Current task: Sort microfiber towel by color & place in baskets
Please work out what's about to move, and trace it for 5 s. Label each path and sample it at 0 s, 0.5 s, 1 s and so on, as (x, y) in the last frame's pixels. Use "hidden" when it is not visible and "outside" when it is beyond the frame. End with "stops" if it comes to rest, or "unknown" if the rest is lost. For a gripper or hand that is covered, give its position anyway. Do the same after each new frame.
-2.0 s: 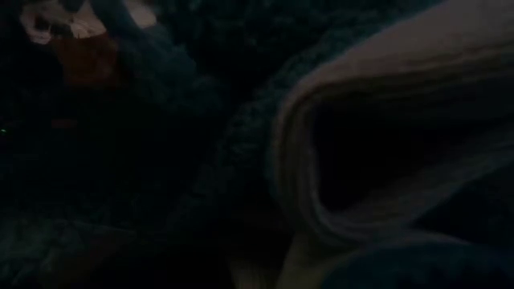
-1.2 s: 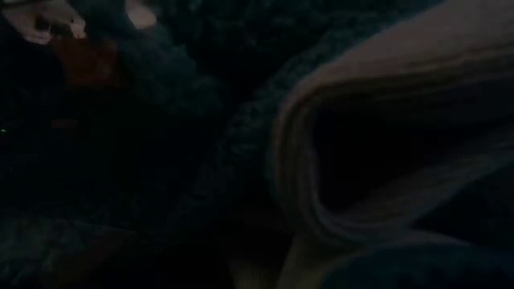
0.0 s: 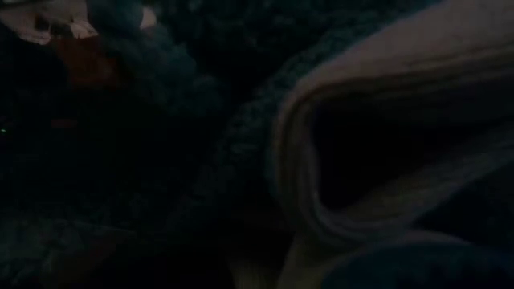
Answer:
teal fluffy microfiber towel: (233, 80) (233, 80) (224, 93) (204, 127) (185, 169) (185, 169) (185, 158) stops
folded beige towel: (394, 124) (394, 124) (392, 136) (390, 169) (390, 201) (390, 202) (393, 198) stops

